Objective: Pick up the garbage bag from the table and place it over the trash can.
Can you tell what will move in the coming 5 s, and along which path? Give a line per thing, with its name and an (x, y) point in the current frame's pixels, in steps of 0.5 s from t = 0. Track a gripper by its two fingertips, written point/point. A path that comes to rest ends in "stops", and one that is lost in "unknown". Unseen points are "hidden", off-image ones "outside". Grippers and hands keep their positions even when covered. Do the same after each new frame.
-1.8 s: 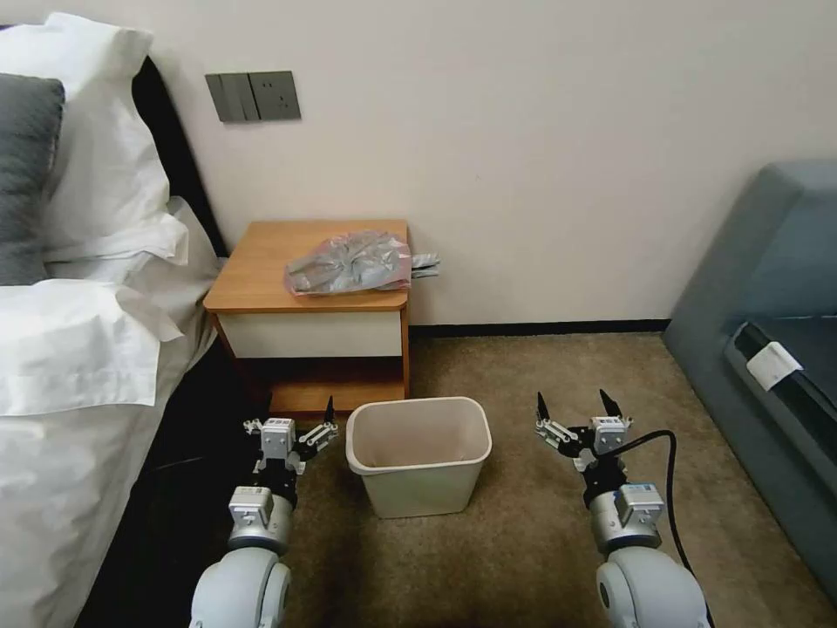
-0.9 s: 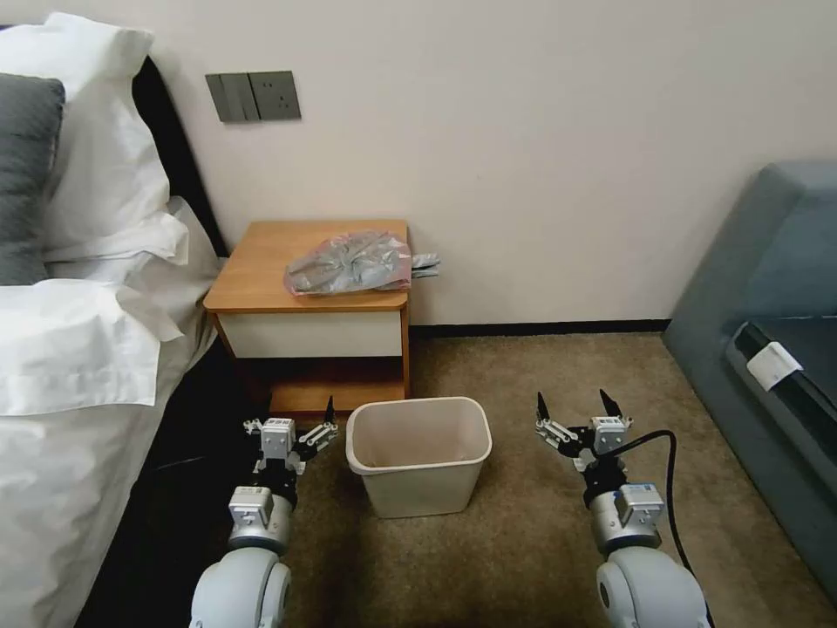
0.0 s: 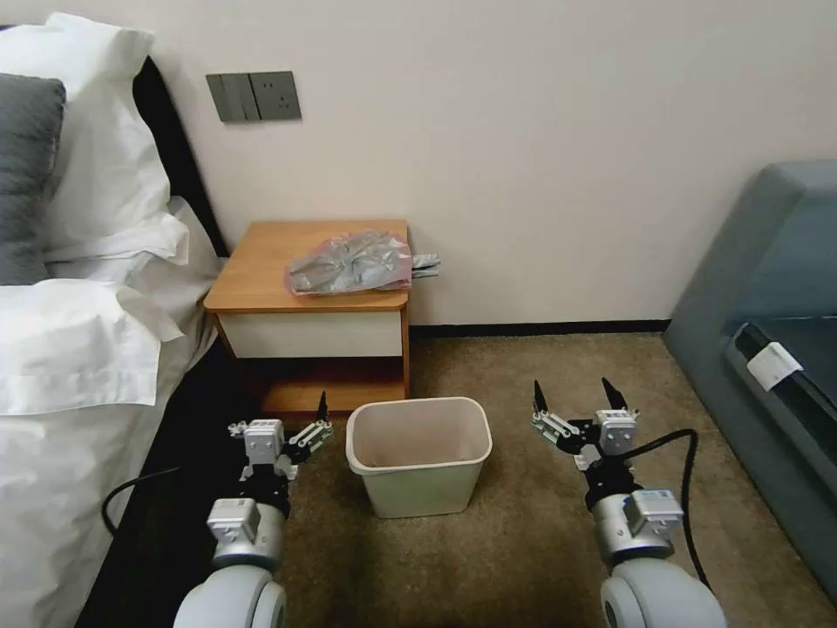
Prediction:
gray garbage bag with pink edge: (356, 264) (356, 264) (356, 264) (356, 264) (356, 264) (356, 264) (356, 264) (352, 264) (357, 323) (365, 396) (373, 434)
robot's left gripper: (262, 395)/(325, 393) (213, 396)/(291, 383) (213, 409)/(289, 395) (208, 425)/(285, 412) (206, 433)/(282, 419) (202, 436)/(279, 421) (199, 439)/(277, 423) (200, 437)/(277, 421) (202, 433)/(279, 417) (205, 427)/(282, 412) (211, 424)/(288, 411)
robot's right gripper: (603, 384)/(537, 386) (614, 366)/(539, 366) (595, 360)/(530, 354) (507, 334)/(480, 307) (452, 299)/(447, 254) (440, 290)/(431, 249) (430, 279)/(422, 248) (426, 269)/(423, 259) (427, 277)/(427, 277) (429, 329)/(429, 328) (439, 400)/(439, 400)

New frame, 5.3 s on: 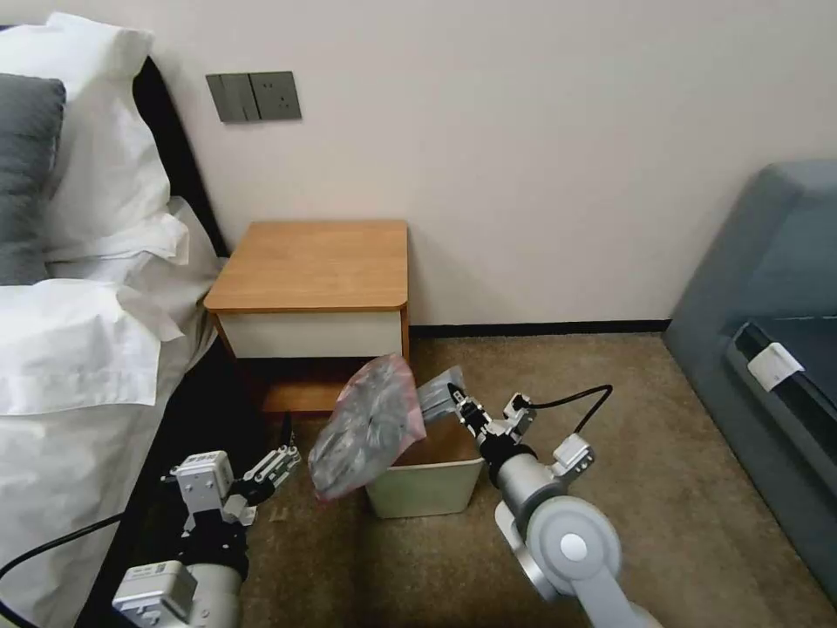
gray garbage bag with pink edge: (377, 425) (377, 441) (380, 439) (389, 425) (392, 423) (391, 423) (389, 422) (388, 421) (390, 421) (391, 423) (398, 416)
robot's left gripper: (211, 427)/(288, 413) (212, 421)/(289, 407) (211, 409)/(288, 395) (222, 393)/(299, 383) (285, 371)/(352, 368) (406, 402)/(469, 409) (379, 410)/(438, 411) (337, 427)/(393, 423) (331, 434)/(385, 430) (342, 436)/(379, 433) (359, 431)/(367, 429)
robot's right gripper: (451, 386)/(451, 386) (457, 409)/(449, 402) (479, 415)/(454, 394) (509, 403)/(475, 375) (523, 401)/(487, 372) (530, 413)/(493, 381) (526, 417)/(490, 384) (519, 418)/(483, 386) (525, 421)/(489, 389) stops

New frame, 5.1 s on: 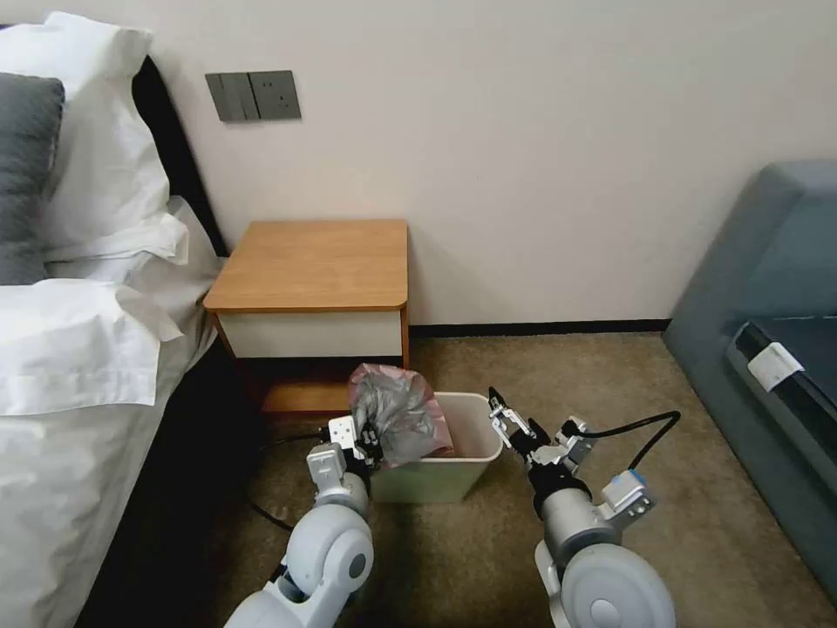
gray garbage bag with pink edge: (399, 415) (409, 377) (410, 358) (410, 353) (409, 353) (425, 350) (439, 350) (446, 352) stops
beige plastic trash can: (426, 446) (445, 388) (448, 369) (447, 366) (447, 367) (450, 368) (453, 364) (455, 358) stops
robot's left gripper: (361, 424)/(367, 423) (364, 372)/(370, 370) (365, 347)/(372, 346) (365, 345)/(371, 344) (363, 346)/(370, 346) (363, 352)/(370, 351) (364, 354)/(371, 353) (364, 350)/(371, 348) (366, 340)/(373, 339) (370, 330)/(377, 330) (364, 336)/(370, 334)
robot's right gripper: (530, 422)/(493, 391) (512, 368)/(461, 363) (476, 321)/(423, 353) (460, 312)/(420, 333) (438, 311)/(425, 316) (450, 289)/(450, 289) (494, 277)/(494, 277) (517, 280)/(504, 282) (553, 288)/(512, 293) (582, 299)/(529, 293) (591, 308)/(542, 295)

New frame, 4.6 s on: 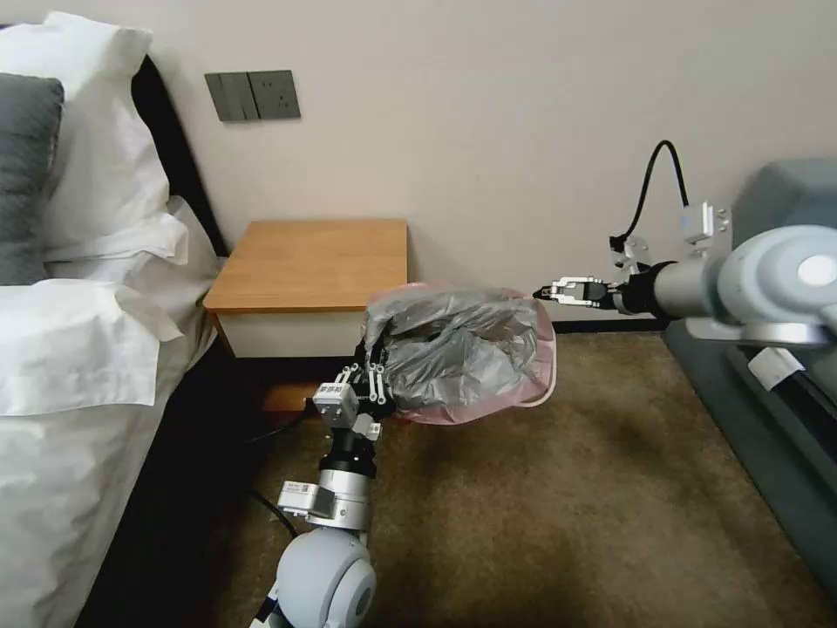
gray garbage bag with pink edge: (458, 352) (449, 349) (439, 346) (430, 343) (430, 341) (430, 335) (430, 334) (432, 331) (432, 328) (435, 329) (437, 338)
beige plastic trash can: (466, 357) (457, 353) (449, 349) (441, 345) (439, 344) (439, 339) stops
robot's left gripper: (371, 329)/(378, 328) (360, 340)/(366, 338) (350, 344)/(355, 342) (351, 343)/(357, 340) (353, 340)/(358, 338) (351, 332)/(357, 330) (349, 325)/(356, 323) (352, 324)/(358, 322) (353, 323)/(359, 321) (351, 325)/(358, 322) (351, 330)/(357, 328)
robot's right gripper: (588, 305)/(537, 294) (586, 298)/(537, 286) (514, 342)/(465, 316) (495, 399)/(456, 358) (510, 370)/(471, 329) (515, 366)/(476, 324) (515, 364)/(477, 322) (509, 361)/(472, 318) (491, 346)/(469, 321) (480, 338)/(478, 335) (479, 356)/(478, 356)

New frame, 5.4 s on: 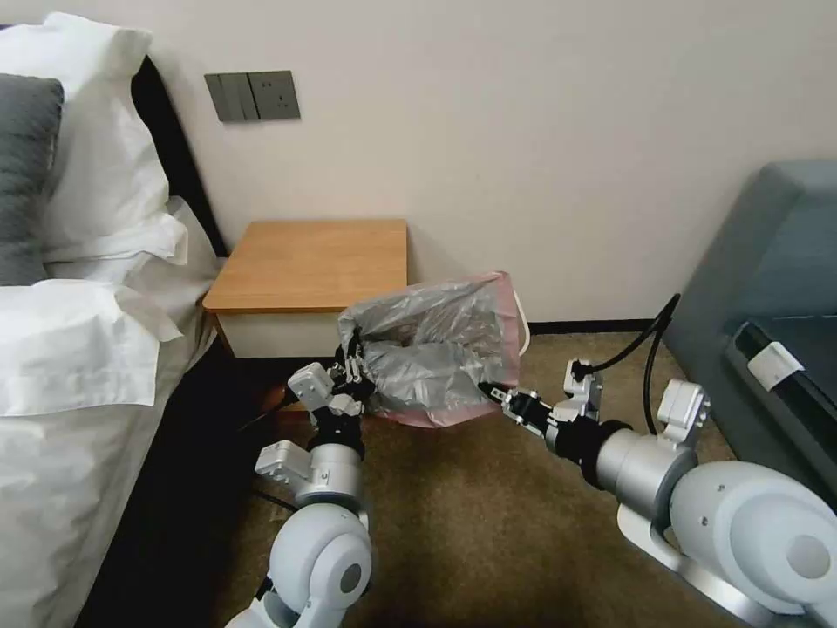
gray garbage bag with pink edge: (434, 351) (437, 350) (440, 349) (442, 348) (443, 345) (441, 339) (441, 338) (439, 339) (437, 341) (445, 335) (460, 322)
beige plastic trash can: (439, 341) (439, 345) (439, 350) (439, 352) (439, 352) (443, 349) (443, 349) (441, 350) (439, 350) (447, 343) (462, 333)
robot's left gripper: (349, 335)/(354, 332) (350, 336)/(355, 332) (351, 339)/(356, 336) (353, 340)/(358, 337) (352, 339)/(357, 336) (354, 338)/(359, 335) (357, 339)/(361, 336) (356, 339)/(360, 336) (348, 346)/(352, 343) (353, 331)/(358, 328) (363, 317)/(367, 315)
robot's right gripper: (484, 389)/(484, 389) (497, 382)/(497, 382) (521, 385)/(512, 380) (549, 389)/(512, 372) (575, 384)/(525, 362) (583, 365)/(535, 342) (572, 364)/(528, 341) (574, 369)/(531, 345) (575, 364)/(530, 340) (565, 272)/(520, 288) (568, 244)/(543, 245)

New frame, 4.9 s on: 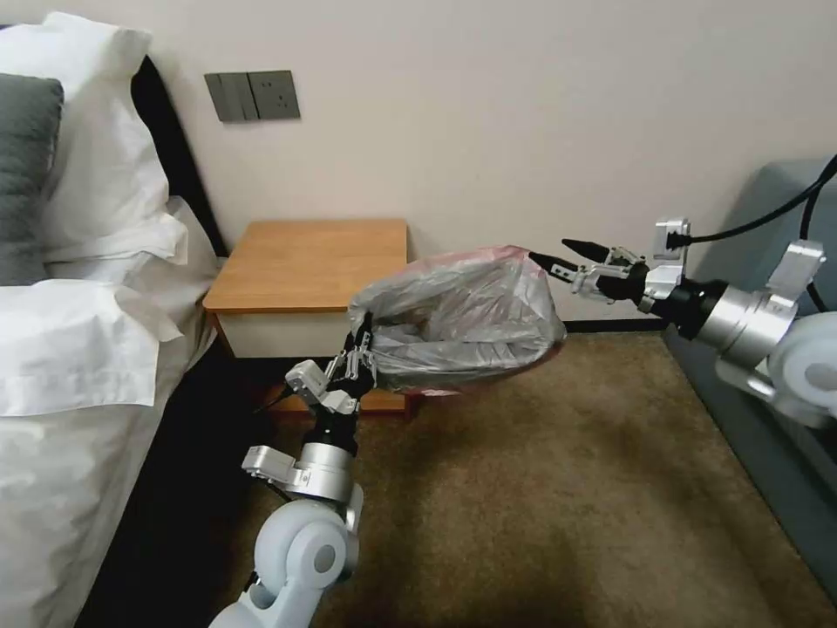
gray garbage bag with pink edge: (459, 322) (462, 323) (459, 323) (461, 323) (465, 322) (470, 323) (471, 330) (462, 336) (453, 339) stops
robot's left gripper: (362, 317)/(367, 315) (364, 319)/(369, 317) (363, 320)/(367, 318) (364, 320)/(368, 318) (366, 321)/(371, 318) (373, 323)/(377, 321) (372, 321)/(376, 319) (371, 322)/(375, 320) (360, 342)/(364, 338) (369, 344)/(374, 342) (365, 332)/(370, 330)
robot's right gripper: (568, 243)/(539, 252) (555, 254)/(538, 243) (539, 259)/(527, 249) (532, 257)/(527, 252) (531, 253)/(531, 252) (534, 243)/(534, 243) (544, 265)/(544, 264) (529, 278)/(529, 278) (566, 265)/(553, 262) (453, 289)/(442, 314) (393, 342)/(393, 343)

